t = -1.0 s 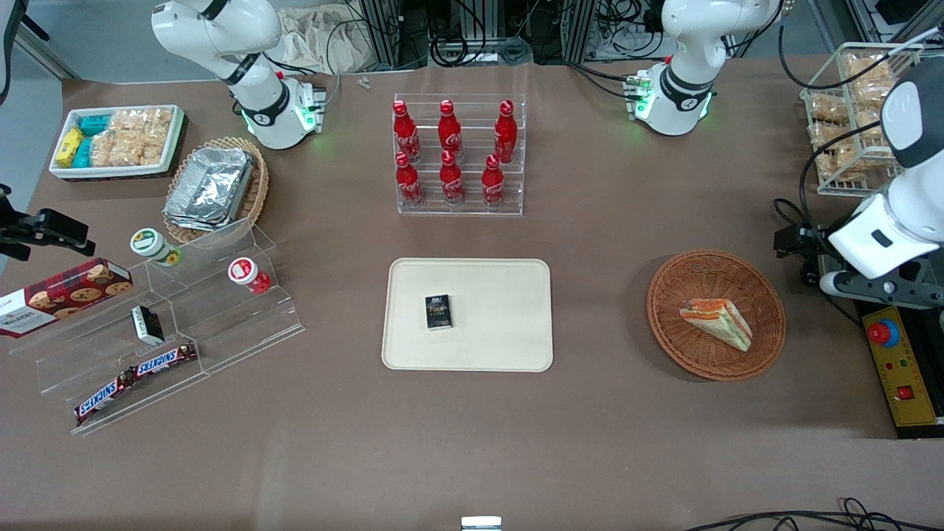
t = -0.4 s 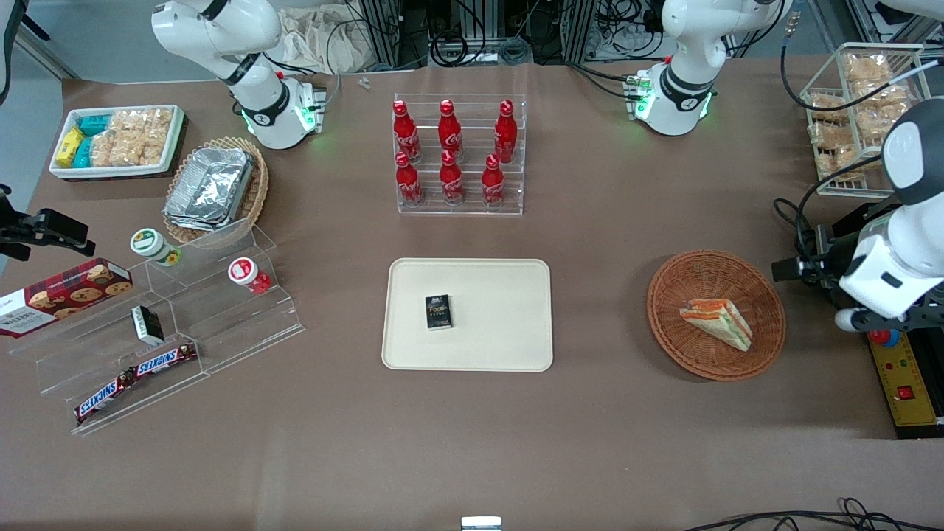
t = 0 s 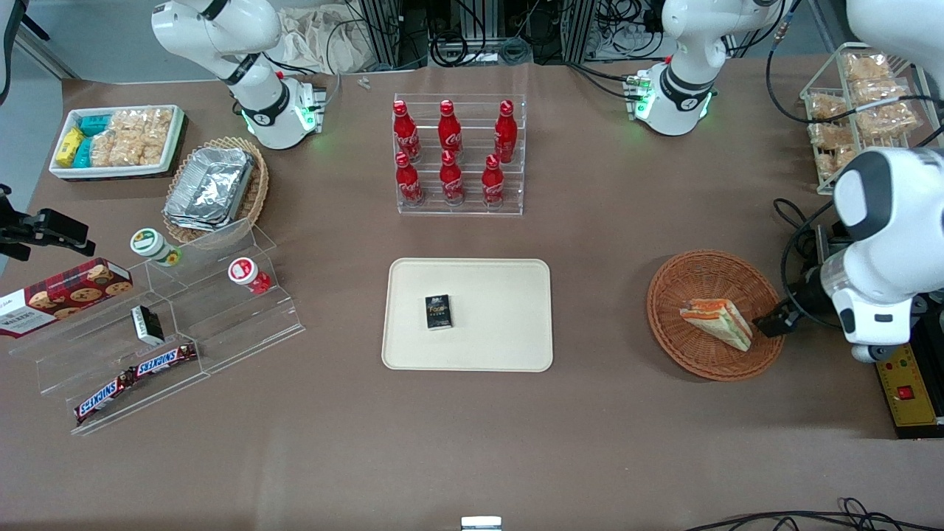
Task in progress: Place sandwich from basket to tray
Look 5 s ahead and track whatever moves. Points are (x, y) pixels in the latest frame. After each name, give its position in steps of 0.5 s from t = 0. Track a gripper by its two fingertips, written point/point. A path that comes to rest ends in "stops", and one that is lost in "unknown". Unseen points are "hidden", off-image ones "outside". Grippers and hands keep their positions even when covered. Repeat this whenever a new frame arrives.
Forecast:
triangular wrapped sandwich: (720, 322) (720, 322) (720, 322) (720, 322) (720, 320) (722, 322) (664, 314) hidden hidden hidden hidden
gripper: (765, 332)/(794, 299) (748, 350)/(757, 309) (737, 345)/(743, 305) (731, 332)/(738, 293) (727, 329)/(732, 299) (729, 327)/(731, 316) (682, 315)/(686, 309) (557, 292)/(564, 289) (538, 298)/(544, 296) (524, 300)/(537, 298) (540, 314)/(583, 304)

